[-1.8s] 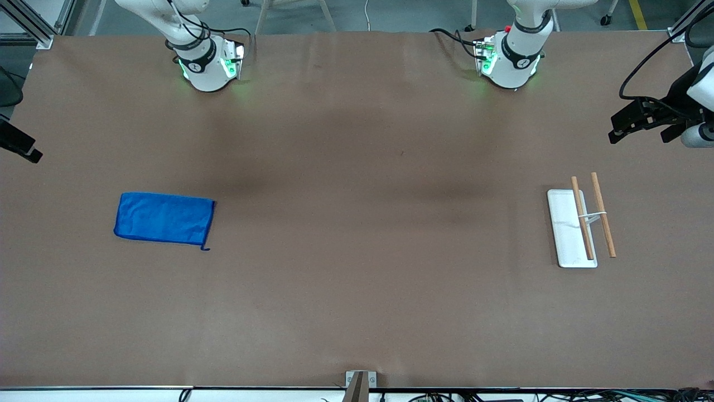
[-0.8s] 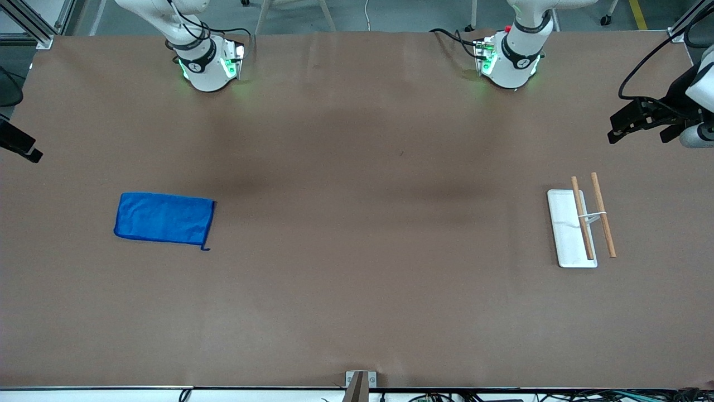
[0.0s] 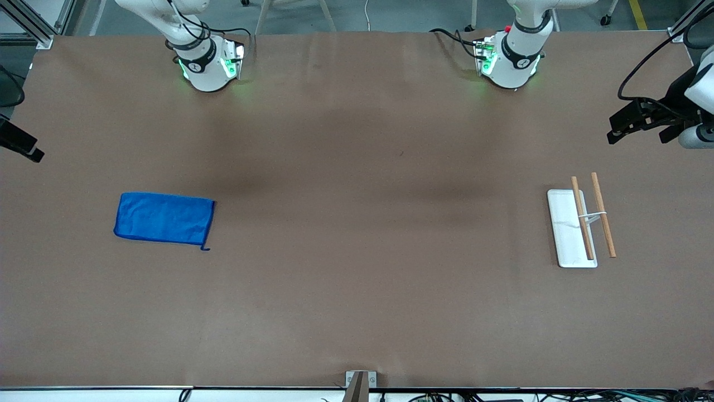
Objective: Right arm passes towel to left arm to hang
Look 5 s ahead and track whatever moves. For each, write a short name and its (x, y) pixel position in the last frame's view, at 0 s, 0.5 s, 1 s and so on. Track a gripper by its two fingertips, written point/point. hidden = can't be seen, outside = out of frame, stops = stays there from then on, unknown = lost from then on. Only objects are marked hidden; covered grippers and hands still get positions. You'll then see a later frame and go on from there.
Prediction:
blue towel: (164, 219) (164, 219) (164, 219) (164, 219) (164, 219) (163, 220) (172, 216) (210, 210) (270, 199) (365, 162) (430, 131)
robot's left gripper: (612, 140)/(659, 139) (611, 140)/(658, 139) (610, 140)/(658, 139) (610, 140)/(658, 139) (610, 140)/(658, 140) (610, 141)/(657, 140) (609, 141)/(657, 141) (609, 142)/(656, 141) (604, 143)/(651, 143) (596, 143)/(642, 144) (559, 139)/(596, 145)
robot's right gripper: outside/(40, 158) (49, 175)/(88, 182) (116, 196)/(147, 201) (141, 207)/(169, 208) (142, 215)/(169, 216) (148, 216)/(168, 217) (159, 210)/(163, 210) (162, 206)/(166, 207) (264, 199)/(267, 198) (370, 162)/(374, 161) (427, 127)/(430, 126)

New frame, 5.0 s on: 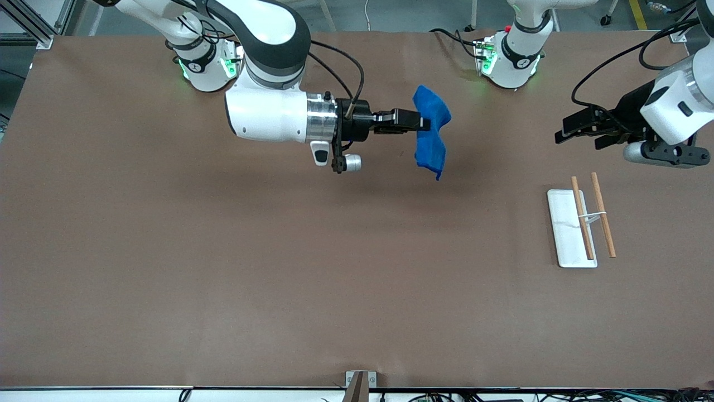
blue towel: (432, 130) (446, 121) (455, 124) (458, 121) (466, 113) (467, 111) (460, 123) (452, 137) (443, 151) (453, 167) (468, 184)
robot's left gripper: (558, 139)/(595, 145) (529, 129)/(550, 142) (509, 114)/(513, 131) (506, 121)/(499, 137) (489, 120)/(474, 137) (480, 122)/(462, 138) (474, 129)/(468, 134) (473, 132)/(471, 133) (470, 139)/(469, 140) (473, 150)/(473, 151) (494, 162)/(494, 163)
robot's right gripper: (428, 126)/(431, 125) (445, 117)/(447, 117) (455, 120)/(456, 120) (459, 117)/(460, 116) (466, 108)/(467, 108) (468, 107)/(469, 106) (468, 106)/(469, 106) (468, 107)/(469, 106) (430, 143)/(441, 134) (345, 212)/(365, 199) (232, 255)/(259, 244)

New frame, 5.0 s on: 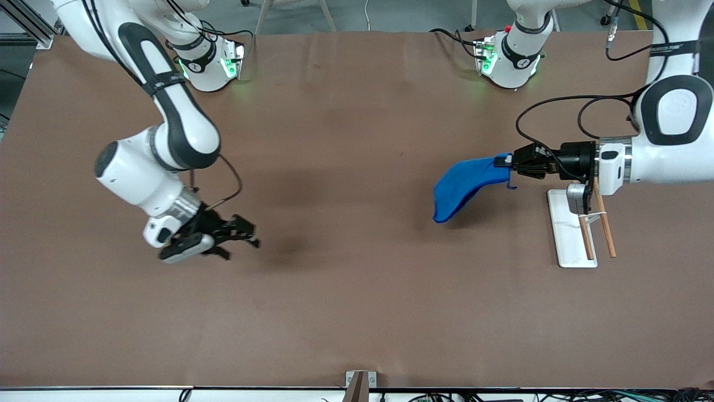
blue towel: (469, 184) (518, 194) (546, 204) (571, 209) (593, 210) (589, 211) (582, 212) stops
robot's left gripper: (495, 163)/(496, 163) (531, 174)/(532, 174) (569, 189)/(570, 190) (611, 196)/(613, 197) (645, 202)/(647, 202) (657, 210)/(660, 210) (660, 223)/(687, 222) (636, 210)/(682, 215) (620, 163)/(669, 169) (621, 126)/(670, 128) (608, 128)/(657, 127)
robot's right gripper: (227, 256)/(254, 245) (132, 246)/(165, 238) (72, 216)/(112, 219) outside/(39, 174) outside/(37, 158) outside/(40, 158) outside/(38, 158) outside/(36, 159) stops

